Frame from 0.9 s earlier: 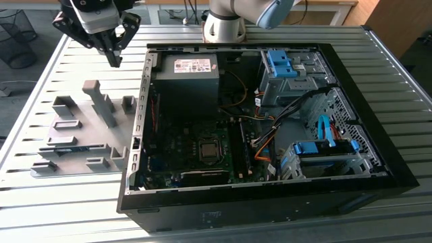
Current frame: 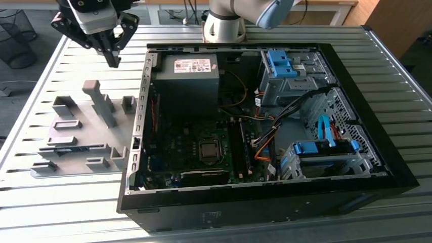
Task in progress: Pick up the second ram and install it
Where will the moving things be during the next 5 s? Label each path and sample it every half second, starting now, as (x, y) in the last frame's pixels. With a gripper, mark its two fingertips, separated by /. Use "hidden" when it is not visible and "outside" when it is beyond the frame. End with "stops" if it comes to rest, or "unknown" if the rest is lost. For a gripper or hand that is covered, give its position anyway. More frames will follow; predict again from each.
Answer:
gripper: (117, 69)/(116, 69) (112, 69)/(112, 69) (104, 73)/(104, 73) (94, 76)/(94, 76) (82, 78)/(82, 78) (70, 79)/(70, 79) (61, 82)/(60, 82) (49, 83)/(49, 83) (44, 83)/(44, 83) stops

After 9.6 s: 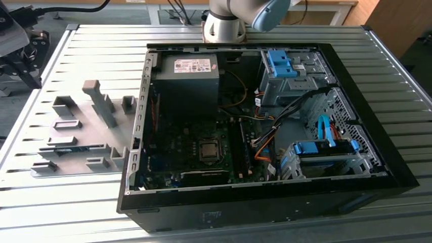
gripper: (40, 89)/(40, 89) (40, 89)/(39, 89) (40, 90)/(40, 90) (41, 92)/(40, 92) (40, 95)/(40, 95) (41, 96)/(40, 96) (41, 98)/(41, 98) (42, 99)/(42, 99) (43, 101)/(43, 101) (42, 104)/(42, 104) (43, 106)/(43, 106)

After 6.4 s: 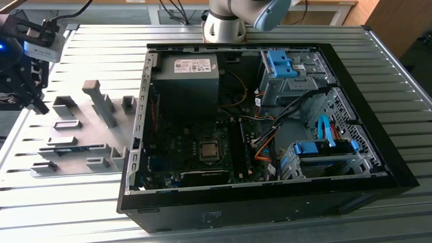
gripper: (45, 114)/(45, 114) (46, 116)/(46, 116) (48, 118)/(48, 118) (50, 118)/(48, 121) (53, 117)/(47, 128) (55, 118)/(48, 132) (55, 122)/(49, 135) (55, 128)/(50, 142) (56, 131)/(51, 145) (58, 134)/(53, 147) (60, 136)/(55, 149)

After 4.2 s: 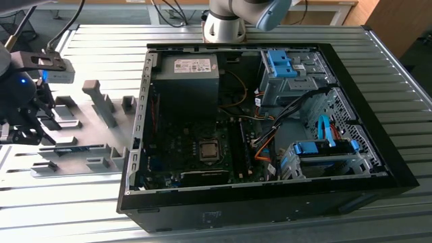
gripper: (57, 132)/(52, 146) (59, 135)/(54, 148) (60, 136)/(55, 149) (63, 138)/(58, 151) (64, 139)/(60, 153) (65, 139)/(60, 153) (67, 140)/(62, 154) (68, 143)/(64, 155) (69, 145)/(66, 155) stops

